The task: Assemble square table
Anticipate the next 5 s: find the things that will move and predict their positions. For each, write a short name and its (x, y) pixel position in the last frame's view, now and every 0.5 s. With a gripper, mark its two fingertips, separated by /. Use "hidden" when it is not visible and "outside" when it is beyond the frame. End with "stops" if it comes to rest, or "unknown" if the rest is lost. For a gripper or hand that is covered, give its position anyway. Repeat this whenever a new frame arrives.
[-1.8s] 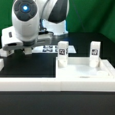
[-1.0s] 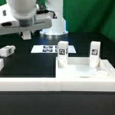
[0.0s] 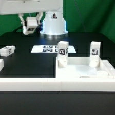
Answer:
white table leg: (30, 26) (48, 26) (66, 26) (81, 36) (72, 42) (85, 45) (97, 48) (112, 50) (108, 52) (104, 55) (104, 59)
gripper: (27, 25)/(35, 24) (55, 13)/(65, 12) (54, 17)/(64, 17) (77, 30)/(88, 31) (67, 37)/(78, 38) (92, 43)/(103, 42) (92, 44)/(102, 43) (110, 44)/outside (105, 48)/(114, 46) (97, 51)/(106, 50) (99, 54)/(109, 53)

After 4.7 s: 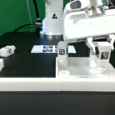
white table leg: (103, 57) (104, 60) (104, 61) (105, 62) stops
gripper: (98, 53)/(107, 51) (99, 56)/(109, 55) (100, 59)/(110, 58) (96, 60)/(113, 58) (94, 61)/outside (93, 58)/(114, 55) (89, 52)/(111, 48) (99, 51)/outside (93, 54)/(114, 47) (97, 51)/outside (96, 52)/outside

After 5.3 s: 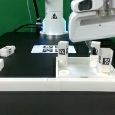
gripper: (96, 54)/outside (95, 59)/outside (100, 58)/(110, 57) (101, 57)/(111, 58) (105, 57)/(112, 60) (108, 59)/(110, 61) (107, 58)/(113, 63) (100, 59)/outside (92, 59)/outside (99, 59)/(109, 59) (100, 59)/(107, 61)

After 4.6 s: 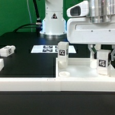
gripper: (99, 59)/(109, 59) (101, 58)/(107, 61) (106, 57)/(109, 62) (99, 57)/outside (96, 60)/outside (101, 61)/(114, 62) (103, 60)/(112, 62) (106, 61)/(109, 63) (101, 61)/(114, 64) (98, 62)/outside (97, 61)/outside

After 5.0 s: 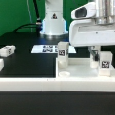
white table leg: (105, 65) (105, 65) (104, 65) (105, 65) (105, 65) (104, 65) (104, 65) (104, 65) (105, 65) (103, 65) (102, 65)
gripper: (97, 61)/outside (100, 61)/(111, 61) (107, 60)/(110, 63) (102, 60)/(113, 65) (96, 61)/outside (92, 62)/outside (99, 62)/(110, 62) (100, 61)/(107, 63) (102, 60)/(105, 63) (103, 60)/(101, 63) (102, 59)/(100, 63)

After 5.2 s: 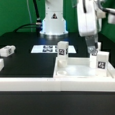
gripper: (97, 51)/(95, 55) (89, 47)/(87, 49) (69, 39)/(69, 39) (62, 37)/(67, 36) (29, 36)/(42, 34) (22, 37)/(38, 36) (15, 40)/(29, 40) (13, 42)/(26, 40) (7, 44)/(20, 42) outside/(9, 44) outside/(9, 46)

